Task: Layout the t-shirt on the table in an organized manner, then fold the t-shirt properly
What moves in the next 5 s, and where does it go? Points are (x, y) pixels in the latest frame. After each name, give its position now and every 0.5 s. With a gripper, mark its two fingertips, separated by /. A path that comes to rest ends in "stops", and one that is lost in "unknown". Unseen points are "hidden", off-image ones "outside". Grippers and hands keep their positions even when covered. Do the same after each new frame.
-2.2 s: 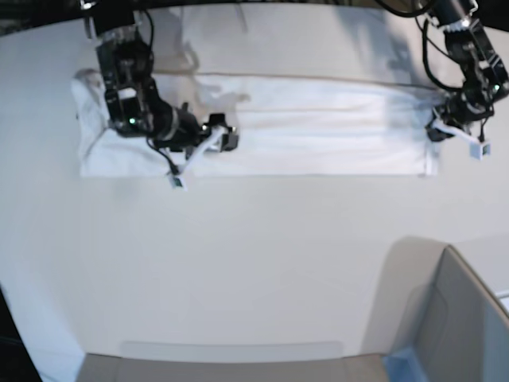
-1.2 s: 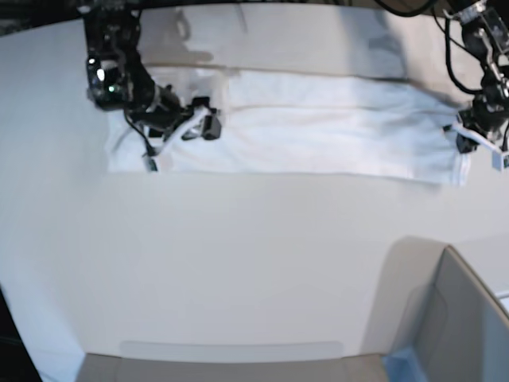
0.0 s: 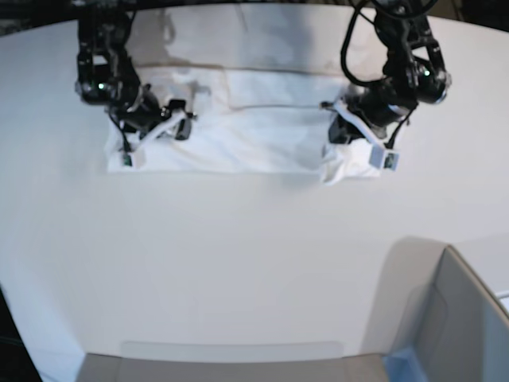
robot's left gripper: (330, 136)/(327, 135) (302, 139)/(299, 138) (290, 147)/(287, 146) (282, 138)/(279, 137) (271, 136)/(269, 135) (277, 144)/(270, 141) (305, 146)/(297, 145) (267, 107)/(264, 105) stops
robot's right gripper: (182, 137)/(163, 133) (187, 137)/(168, 133) (187, 135)/(169, 131) (187, 134)/(169, 131) (187, 134)/(169, 130) (187, 134)/(169, 130) (187, 134)/(169, 131) (188, 141)/(169, 138) (133, 172)/(118, 165) (108, 128)/(95, 123) (126, 125)/(115, 120)

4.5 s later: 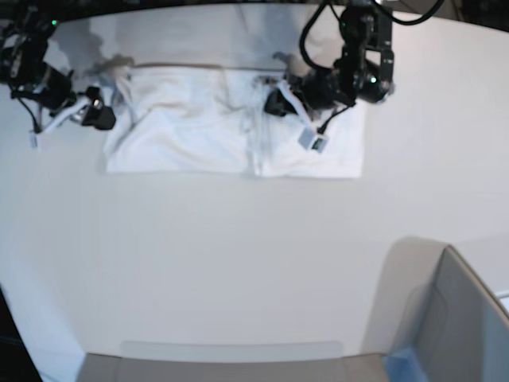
white t-shirt: (235, 122) (238, 122) (241, 123) (222, 132) (202, 142) (199, 149) (240, 153) (256, 149) (260, 149) stops
robot's left gripper: (266, 107)/(263, 106) (267, 109)/(263, 108) (266, 109)/(263, 108) (264, 116)/(261, 114) (275, 130)/(271, 128) (330, 124)/(326, 124) (341, 113)/(337, 112) (337, 104)/(333, 103) (335, 109)/(331, 109) stops
robot's right gripper: (108, 128)/(95, 123) (126, 125)/(115, 120) (167, 129)/(157, 125) (143, 138)/(142, 138) (92, 151)/(90, 150) (130, 170)/(128, 170) (199, 181)/(196, 181) (255, 173)/(252, 174) (265, 177)/(262, 178) (273, 162)/(270, 164) (317, 139)/(302, 151)

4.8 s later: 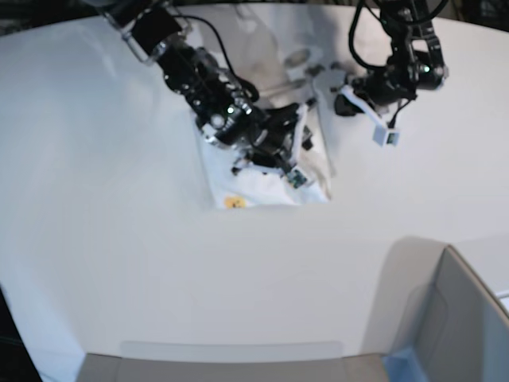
robot's left gripper: (335, 110)/(332, 109) (363, 110)/(359, 110) (378, 109)/(375, 109) (378, 109)/(375, 109) (379, 107)/(375, 108) (378, 129)/(372, 128) (324, 128)/(318, 126) (305, 104)/(299, 102) (296, 96)/(289, 93) (294, 98)/(287, 95) (289, 105)/(283, 102)
robot's right gripper: (298, 151)/(285, 160) (338, 134)/(323, 149) (269, 171)/(251, 181) (297, 111)/(282, 123) (306, 152)/(291, 165) (245, 157)/(228, 165) (222, 149)/(205, 155) stops

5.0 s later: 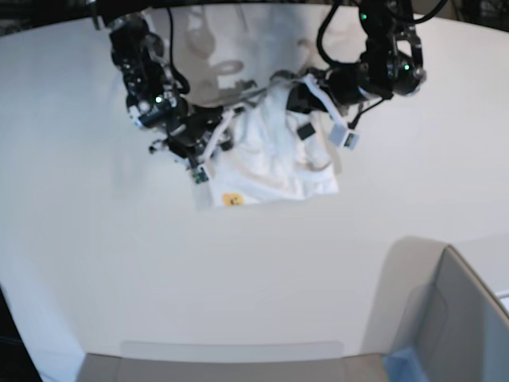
white t-shirt: (265, 146) (265, 146) (265, 145) (265, 145) (265, 145) (265, 145) (265, 145) (267, 144) (274, 144) stops
robot's left gripper: (289, 105)/(283, 102) (286, 102)/(286, 102) (305, 119)/(305, 118) (344, 133)/(335, 131) (329, 120)/(320, 118) (328, 138)/(314, 136) (326, 153)/(314, 155) (317, 159)/(315, 160) (334, 164)/(334, 165) (350, 172)/(343, 176) (355, 159)/(347, 163)

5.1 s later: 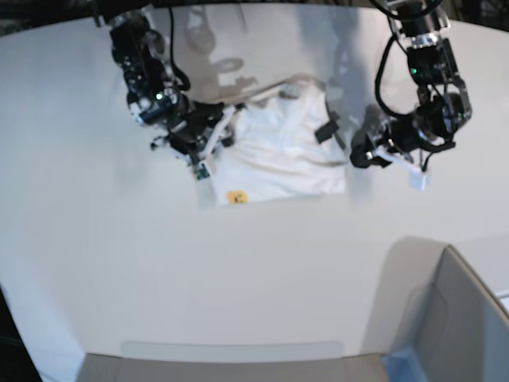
white t-shirt: (274, 143) (274, 143) (274, 143) (274, 144) (274, 145) (273, 145) (274, 146) (279, 148) (285, 150) (289, 151) (293, 150)
robot's left gripper: (355, 160)/(346, 163) (368, 155)/(363, 157) (334, 111)/(325, 111) (317, 92)/(308, 93) (312, 88)/(304, 90) (306, 101)/(300, 104) (306, 104)/(305, 105) (328, 109)/(327, 109) (357, 121)/(357, 122) (360, 122)/(359, 123) (361, 120)/(360, 120)
robot's right gripper: (224, 145)/(207, 150) (224, 146)/(207, 152) (224, 148)/(207, 153) (224, 148)/(207, 153) (224, 147)/(207, 152) (224, 147)/(207, 152) (224, 148)/(207, 153) (225, 147)/(208, 153) (229, 154)/(211, 159) (229, 156)/(211, 162) (225, 149)/(208, 155)

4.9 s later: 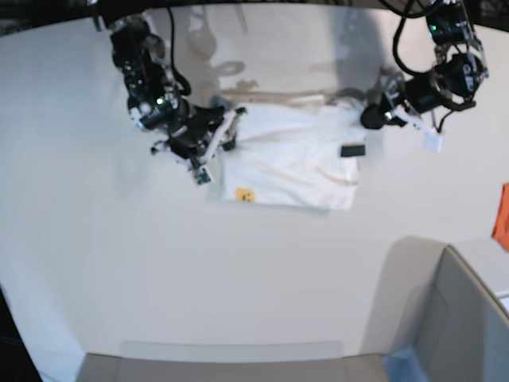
white t-shirt: (289, 151) (307, 146) (324, 142) (337, 138) (340, 138) (340, 139) (341, 139) (341, 139) (340, 139) (334, 139) (328, 140)
robot's left gripper: (360, 122)/(359, 122) (407, 119)/(406, 120) (392, 129)/(392, 129) (392, 131)/(391, 131) (392, 131)/(392, 131) (409, 134)/(409, 135) (419, 129)/(419, 129) (426, 135)/(418, 140) (393, 143)/(386, 144) (360, 116)/(351, 117) (348, 109)/(339, 109)
robot's right gripper: (225, 149)/(208, 155) (223, 149)/(206, 154) (238, 177)/(219, 184) (300, 168)/(300, 168) (291, 169)/(290, 169) (284, 168)/(283, 168) (282, 168)/(282, 168) (282, 168)/(282, 168) (282, 168)/(282, 168) (281, 164)/(280, 164) (292, 193)/(292, 193)

